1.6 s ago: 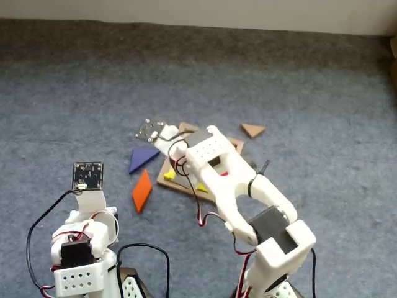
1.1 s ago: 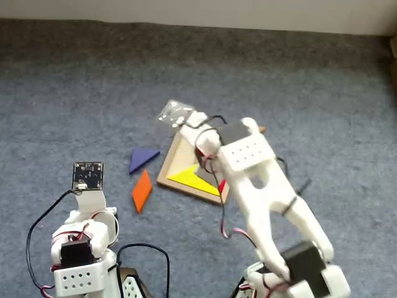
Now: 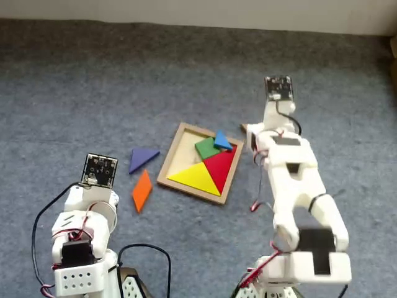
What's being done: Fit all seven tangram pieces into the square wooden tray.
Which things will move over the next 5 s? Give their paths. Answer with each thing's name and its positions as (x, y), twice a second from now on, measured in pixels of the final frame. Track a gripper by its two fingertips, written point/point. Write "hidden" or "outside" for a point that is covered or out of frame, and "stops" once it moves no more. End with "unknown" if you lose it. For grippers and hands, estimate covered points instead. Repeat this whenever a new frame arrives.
small brown triangle: (252, 130) hidden hidden hidden (256, 134) hidden hidden hidden hidden (236, 130) hidden
right gripper: (257, 152)/(275, 151) (253, 144)/(271, 142) (249, 137)/(266, 133) (248, 132)/(265, 128) (252, 133)/(267, 128) (251, 137)/(264, 133) (249, 138)/(260, 134) (249, 139)/(260, 134) (242, 136)/(253, 132) (218, 140)/(227, 133) (191, 158)/(198, 147)

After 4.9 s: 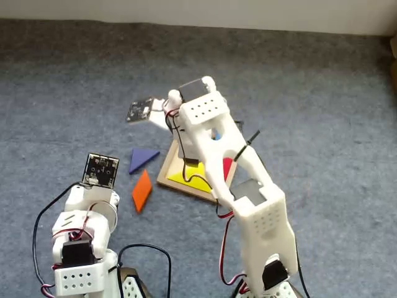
small brown triangle: hidden hidden (185, 158) (182, 160) (181, 150) stops
large yellow triangle: (197, 178) (197, 178) (197, 178) (196, 177) (192, 172) stops
left gripper: (95, 210)/(101, 211) (95, 210)/(101, 211) (95, 210)/(101, 211) (95, 210)/(101, 211) (95, 210)/(101, 211) (95, 210)/(101, 211) (95, 209)/(101, 211) (90, 206)/(97, 208) (95, 190)/(102, 194) (126, 166)/(132, 170) (159, 152)/(165, 156)
right gripper: (191, 158)/(198, 147) (190, 158)/(197, 148) (188, 158)/(196, 149) (186, 163)/(196, 155) (188, 150)/(200, 142) (199, 133)/(212, 125) (225, 160)/(239, 152) (252, 190)/(267, 184) (273, 215)/(289, 212) (278, 223)/(293, 222) (277, 225)/(291, 224)

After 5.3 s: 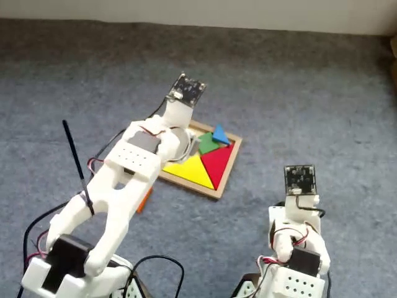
left gripper: (180, 148)/(187, 151) (201, 145)/(208, 148) (206, 143)/(212, 145) (204, 142)/(210, 145) (201, 142)/(207, 145) (192, 139)/(198, 142) (178, 137)/(184, 141) (171, 144)/(179, 149) (171, 148)/(181, 152) (172, 147)/(185, 152) (170, 144)/(185, 149)

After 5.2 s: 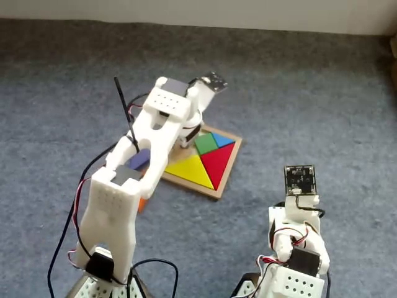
small brown triangle: (179, 150) (179, 149) (180, 144) (185, 130) hidden hidden hidden hidden hidden hidden hidden
large yellow triangle: (192, 171) (192, 171) (190, 170) (185, 164) stops
left gripper: (169, 143)/(185, 148) (167, 144)/(183, 152) (164, 140)/(180, 149) (165, 124)/(178, 130) (170, 126)/(183, 134) (175, 129)/(188, 138) (178, 132)/(192, 141) (181, 134)/(193, 144) (184, 137)/(195, 146) stops

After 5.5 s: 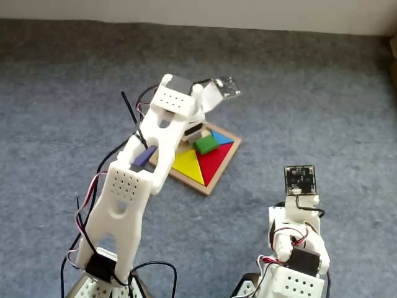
small brown triangle: (189, 140) (189, 140) (189, 143) (187, 147) (190, 150) (192, 153) (190, 165) (192, 165) (191, 163) (190, 152) (190, 152)
left gripper: (182, 137)/(192, 144) (182, 137)/(192, 144) (182, 140)/(192, 147) (180, 145)/(190, 151) (182, 148)/(192, 155) (184, 151)/(194, 158) (184, 158)/(193, 165) (176, 167)/(184, 174) (175, 165)/(182, 172) (171, 145)/(177, 150) (174, 136)/(181, 141)

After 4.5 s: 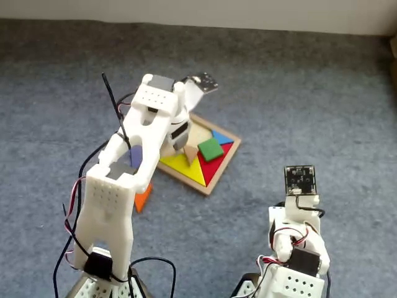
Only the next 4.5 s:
small brown triangle: (190, 152) (190, 152) (190, 152) (188, 151) (178, 148) hidden hidden (180, 145) stops
green square: (211, 150) (211, 150) (211, 150) (211, 150) (211, 150) (211, 149) (210, 145) (201, 138) stops
left gripper: (171, 145)/(177, 150) (174, 136)/(181, 141) (188, 147)/(194, 153) (189, 161)/(196, 167) (182, 148)/(188, 153) (199, 149)/(206, 154) (197, 147)/(204, 152) (183, 134)/(190, 139) (174, 138)/(181, 143) (175, 143)/(182, 148)

